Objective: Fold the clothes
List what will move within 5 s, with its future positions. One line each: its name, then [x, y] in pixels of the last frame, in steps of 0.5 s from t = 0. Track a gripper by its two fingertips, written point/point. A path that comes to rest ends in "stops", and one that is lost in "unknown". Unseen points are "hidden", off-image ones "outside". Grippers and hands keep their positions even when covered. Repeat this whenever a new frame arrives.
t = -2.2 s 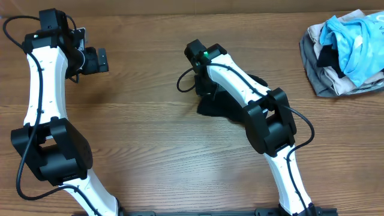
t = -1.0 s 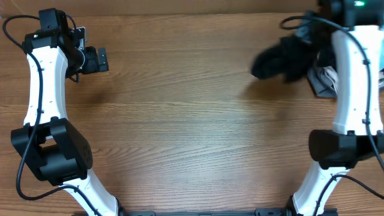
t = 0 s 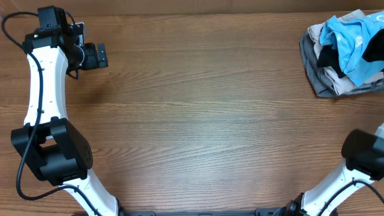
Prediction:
black garment: [379, 46] [372, 43] [366, 40] [363, 37] [363, 34] stops
robot's left gripper: [78, 65]/[106, 60] [76, 59]/[105, 54] [77, 60]/[105, 54] [83, 62]/[111, 57] stops
robot's right gripper: outside outside outside/[363, 16] outside/[362, 12] outside outside [380, 38]/[380, 39] [369, 23]/outside outside outside/[331, 14] [291, 2]/[319, 13]

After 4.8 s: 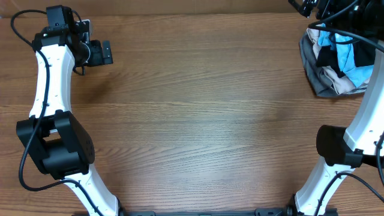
robot's right gripper: [291, 1]/[318, 14] [289, 4]/[320, 10] outside [290, 48]/[329, 41] [278, 105]/[312, 98] [274, 115]/[306, 107] [274, 120]/[304, 115] [271, 123]/[301, 121] stops

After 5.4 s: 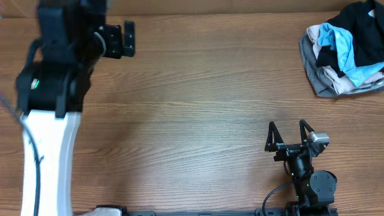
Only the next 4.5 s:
robot's left gripper: [89, 20]/[130, 25] [94, 45]/[135, 54] [107, 103]/[143, 111] [112, 120]/[145, 127] [114, 124]/[146, 131] stops

